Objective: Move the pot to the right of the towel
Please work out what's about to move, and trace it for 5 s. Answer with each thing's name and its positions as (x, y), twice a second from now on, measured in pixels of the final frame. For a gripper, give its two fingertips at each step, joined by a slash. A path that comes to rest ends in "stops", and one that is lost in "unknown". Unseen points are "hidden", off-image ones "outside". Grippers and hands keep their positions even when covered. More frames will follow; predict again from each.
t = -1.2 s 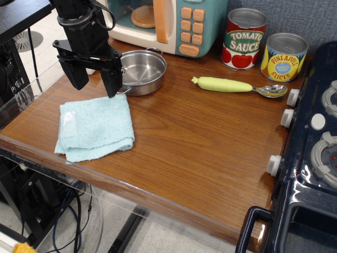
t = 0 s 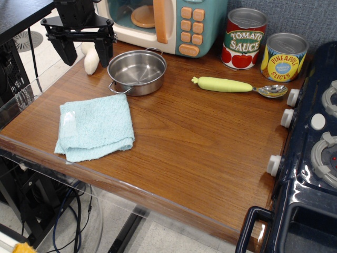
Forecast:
small steel pot: (137, 72) (137, 72) (137, 72) (140, 73) (145, 73) (141, 66) (163, 76) (205, 122) (223, 161) (212, 173) (207, 173)
black robot gripper: (70, 65)/(105, 66) (82, 72)/(116, 73) (93, 80)/(126, 80) (105, 82)/(127, 82) (116, 81)/(122, 80) (109, 75)/(117, 73) (128, 84)/(135, 85) (165, 122)/(172, 131) (181, 152)/(189, 166) (171, 162)/(179, 177) (160, 160)/(181, 176)

